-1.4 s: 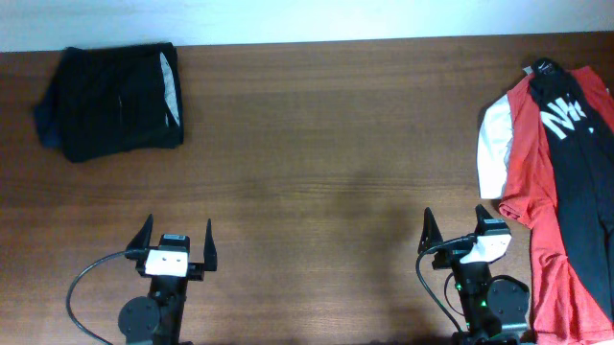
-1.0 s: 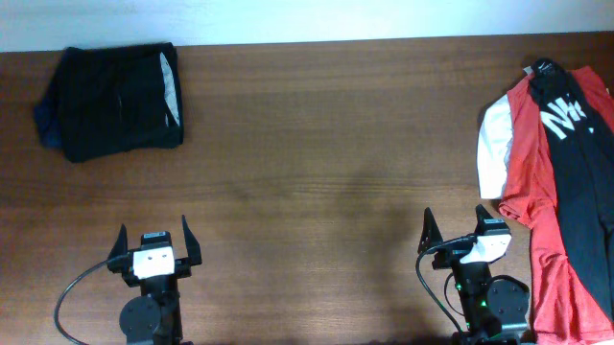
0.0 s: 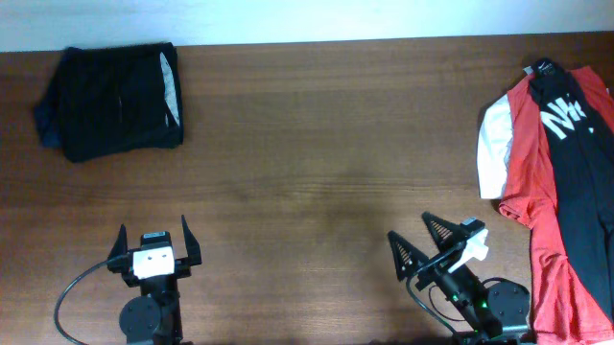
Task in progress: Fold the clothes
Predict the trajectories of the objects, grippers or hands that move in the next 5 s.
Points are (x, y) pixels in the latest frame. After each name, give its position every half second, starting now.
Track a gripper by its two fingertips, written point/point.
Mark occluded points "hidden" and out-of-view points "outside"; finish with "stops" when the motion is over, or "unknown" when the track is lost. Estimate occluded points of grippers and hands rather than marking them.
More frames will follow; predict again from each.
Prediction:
dark green Nike T-shirt: (582, 172) (582, 172) (582, 172) (582, 172) (583, 173) (584, 174) (482, 177) (353, 181) (294, 204) stops
robot's right gripper: (392, 232)/(423, 214) (401, 231)/(434, 201) (496, 90)/(560, 104) (601, 100)/outside (574, 153)/outside (590, 161)/(591, 161) outside (356, 79)/(357, 79) (328, 134)/(375, 120) (383, 177)/(417, 177) (353, 215)/(376, 215)

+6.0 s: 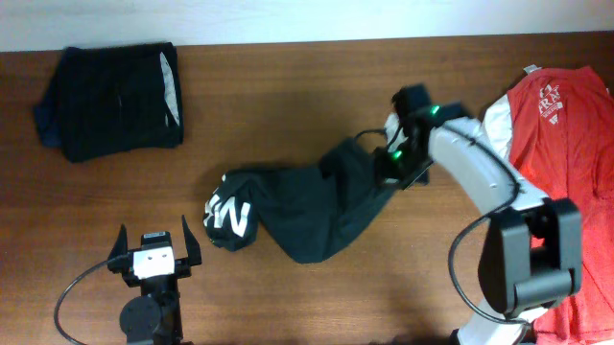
dark green Nike T-shirt: (305, 201) (353, 190) (353, 190) (353, 190) (353, 190) (353, 190) (351, 190) (347, 190) (343, 191) (329, 193) (314, 195)
robot's left gripper: (125, 225)/(180, 217) (125, 225)/(180, 217) (125, 225)/(180, 217) (194, 213)/(242, 237) (162, 195)/(217, 208) (173, 231)/(216, 208) (205, 232)/(232, 220) (213, 236)/(223, 231) (179, 202)/(179, 202) (126, 196)/(163, 184) (145, 200)/(194, 183)
robot's right gripper: (382, 184)/(382, 184) (505, 140)/(520, 146) (459, 132)/(507, 151) (459, 132)/(507, 151) (459, 132)/(506, 151) (459, 132)/(506, 151) (459, 132)/(506, 151) (459, 132)/(506, 151) (459, 132)/(506, 151) (459, 132)/(506, 151) (459, 123)/(506, 142)

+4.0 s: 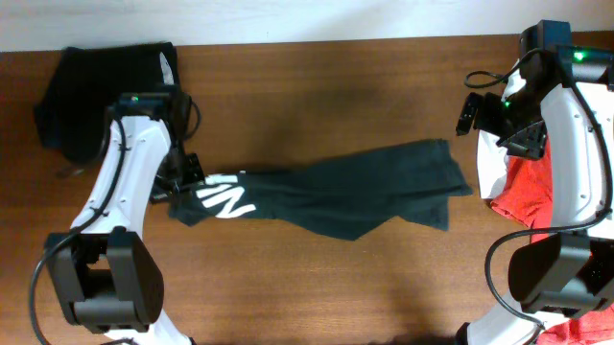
dark green Nike T-shirt: (343, 191) (329, 193) (314, 195) (299, 196) (299, 196) (343, 191) (387, 186) (395, 186) (395, 186) (383, 183) (355, 174)
robot's left gripper: (179, 202)/(179, 202) (126, 196)/(163, 184) (145, 200)/(194, 183) (150, 201)/(197, 184) (152, 202)/(199, 185) (156, 202)/(200, 187) (154, 205)/(206, 186) (237, 222)/(278, 213) (230, 212)/(266, 204) (236, 201)/(236, 201) (159, 182)/(159, 182)
robot's right gripper: (459, 132)/(506, 151) (459, 132)/(506, 151) (459, 123)/(506, 142) (433, 171)/(465, 183) (389, 185)/(412, 186) (410, 157)/(410, 157) (532, 147)/(532, 148) (530, 151)/(530, 151) (530, 151)/(530, 151) (527, 155)/(527, 156) (567, 169)/(568, 169)

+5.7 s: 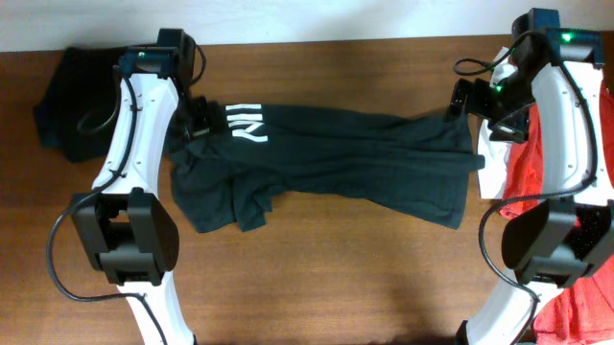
dark green Nike T-shirt: (317, 161) (317, 161) (317, 161) (316, 161) (311, 164) (309, 167) (309, 167) (311, 170) (310, 195) (311, 196) (317, 171)
robot's left gripper: (170, 143)/(215, 129) (223, 189)/(263, 181) (235, 203)/(255, 199) (235, 186)/(235, 186) (206, 185)/(206, 185) (201, 183)/(201, 183) (201, 184)/(201, 184) (201, 182)/(201, 182) (161, 200)/(161, 200) (121, 160)/(121, 160) (185, 86)/(228, 70)
robot's right gripper: (444, 118)/(488, 136) (453, 136)/(501, 154) (455, 137)/(504, 153) (452, 132)/(499, 147) (446, 137)/(485, 150) (441, 169)/(471, 179) (444, 188)/(463, 194) (462, 180)/(463, 181) (501, 168)/(502, 169) (532, 158)/(532, 159) (454, 118)/(499, 135)

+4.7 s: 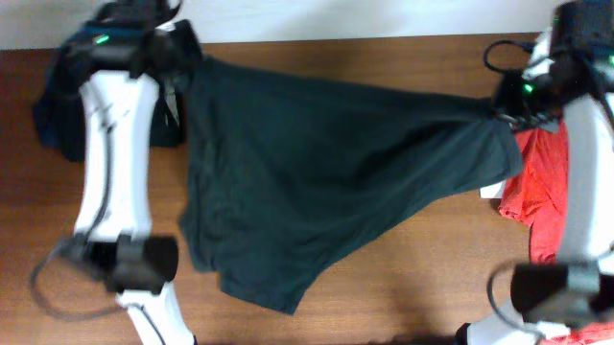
robot's left gripper: (185, 56)/(185, 55) (174, 117)/(222, 99) (165, 215)/(220, 199) (210, 279)/(250, 268) (220, 274)/(232, 271) (213, 267)/(213, 267) (199, 260)/(199, 260) stops
robot's right gripper: (493, 109)/(501, 112) (454, 136)/(501, 153) (475, 142)/(529, 162) (475, 144)/(529, 163) (476, 143)/(531, 161) (478, 140)/(533, 158) (454, 172)/(500, 187) (468, 189)/(494, 203) (470, 197)/(489, 208) (474, 202)/(479, 205) (465, 198)/(481, 208)

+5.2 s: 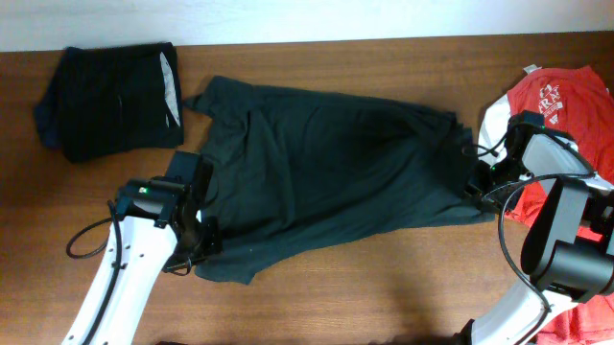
dark green Nike T-shirt: (324, 172) (325, 174) (325, 176) (326, 178) (326, 180) (328, 172) (327, 159) stops
robot's left gripper: (199, 256)/(199, 256) (199, 256)/(199, 256) (199, 256)/(199, 256) (200, 256)/(200, 256) (197, 259)/(197, 259) (202, 210)/(202, 210) (215, 139)/(215, 139) (199, 139)/(228, 130) (197, 105)/(235, 98) (211, 105)/(218, 103) (209, 106)/(209, 106)
robot's right gripper: (464, 198)/(480, 209) (454, 219)/(473, 233) (466, 221)/(489, 241) (457, 222)/(480, 244) (465, 244)/(465, 244) (493, 219)/(494, 219) (479, 181)/(479, 181) (470, 150)/(504, 173) (457, 126)/(497, 143) (448, 127)/(488, 142) (433, 138)/(469, 148)

